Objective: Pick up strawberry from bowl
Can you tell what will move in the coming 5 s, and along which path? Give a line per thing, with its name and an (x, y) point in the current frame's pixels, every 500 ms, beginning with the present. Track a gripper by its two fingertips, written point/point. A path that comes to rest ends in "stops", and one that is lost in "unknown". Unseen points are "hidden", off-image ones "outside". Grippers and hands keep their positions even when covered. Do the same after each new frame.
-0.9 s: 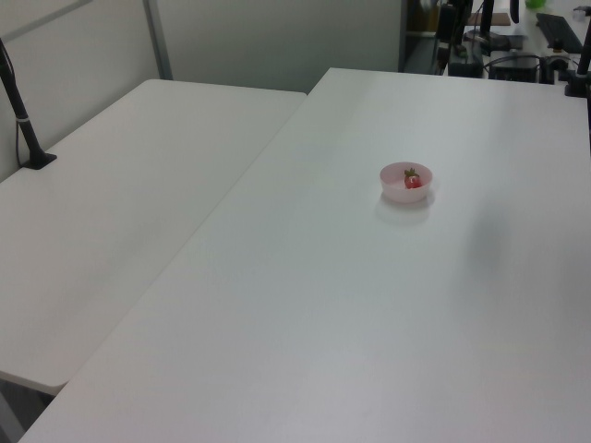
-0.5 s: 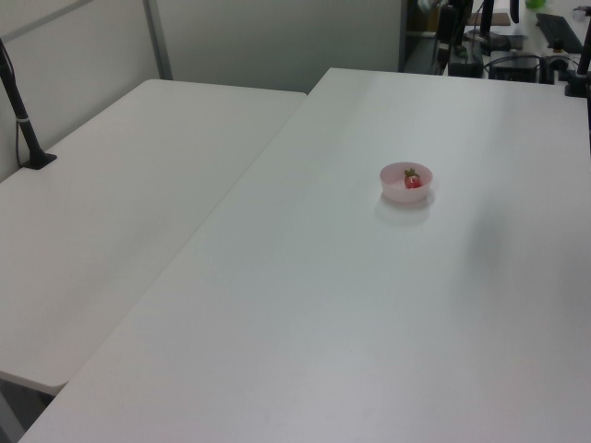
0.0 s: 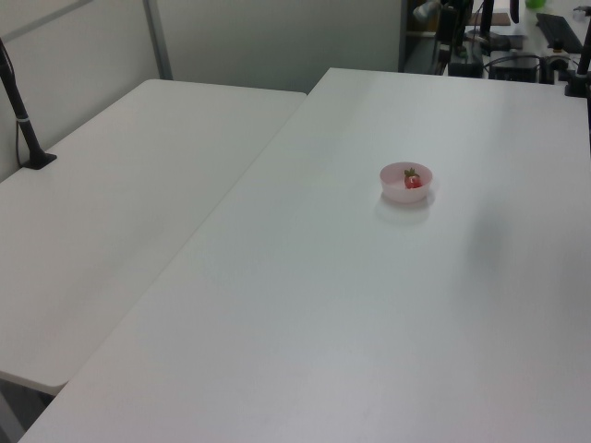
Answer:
red strawberry: (413, 181) (413, 181) (413, 181) (413, 181) (413, 181) (413, 180) (411, 171) (451, 139) (489, 122) (497, 136) (500, 140)
gripper: (456, 47)/(444, 62) (452, 73)/(442, 90) (447, 126)/(418, 138) (425, 158)/(408, 163) (422, 175)/(401, 181) (422, 186)/(403, 193) (415, 173)/(401, 178) (451, 135)/(442, 143) (491, 121)/(488, 129) (503, 130)/(497, 143) (485, 87)/(471, 104)

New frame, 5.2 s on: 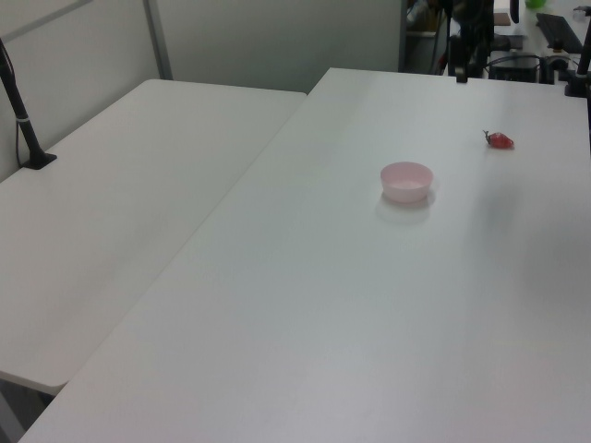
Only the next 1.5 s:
gripper: (481, 68)/(463, 84) (475, 60)/(457, 76) (446, 69)/(434, 86) (446, 69)/(433, 86)

